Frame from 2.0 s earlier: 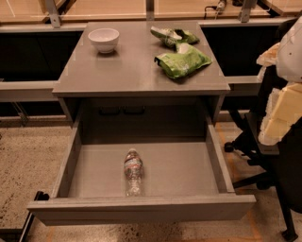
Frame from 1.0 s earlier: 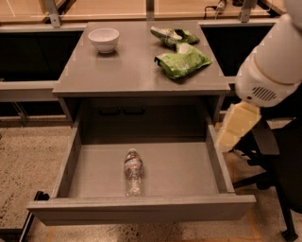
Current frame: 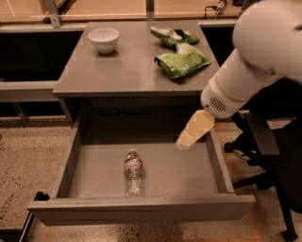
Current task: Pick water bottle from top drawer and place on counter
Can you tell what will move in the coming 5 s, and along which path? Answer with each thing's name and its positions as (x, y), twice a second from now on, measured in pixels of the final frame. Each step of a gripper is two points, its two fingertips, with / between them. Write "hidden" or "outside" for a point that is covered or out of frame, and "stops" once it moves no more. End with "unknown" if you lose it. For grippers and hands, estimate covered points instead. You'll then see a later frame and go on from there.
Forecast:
robot gripper with tan fingers: (180, 147)/(213, 99) (163, 145)/(201, 107) (164, 144)/(202, 108) (149, 142)/(193, 120) (140, 142)/(187, 127) (134, 146)/(182, 132) (125, 157)/(174, 140) (120, 170)/(166, 153) (117, 183)/(157, 168) (125, 181)/(151, 170) (126, 181)/(147, 171)

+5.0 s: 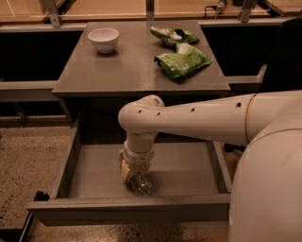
clear plastic water bottle: (134, 173) (135, 165) (134, 144) (141, 119) (148, 93) (148, 90) (147, 78) (146, 60) (146, 57) (132, 52) (121, 48)
robot gripper with tan fingers: (126, 181)/(147, 171) (125, 170)/(145, 160) (121, 147)/(139, 138) (129, 123)/(144, 115) (136, 97)/(149, 90) (136, 94)/(148, 87) (135, 81)/(146, 74) (134, 62)/(143, 57) (134, 59)/(143, 54) (120, 53)/(129, 49) (109, 50)/(119, 46)

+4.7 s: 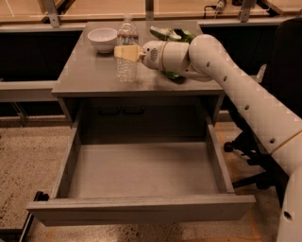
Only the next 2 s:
clear plastic water bottle: (127, 50) (118, 48) (114, 51) (116, 60) (123, 64)
robot gripper with tan fingers: (115, 52)/(125, 47) (106, 49)/(116, 45) (101, 49)/(120, 41) (100, 50)/(126, 37) (100, 50)/(126, 37)

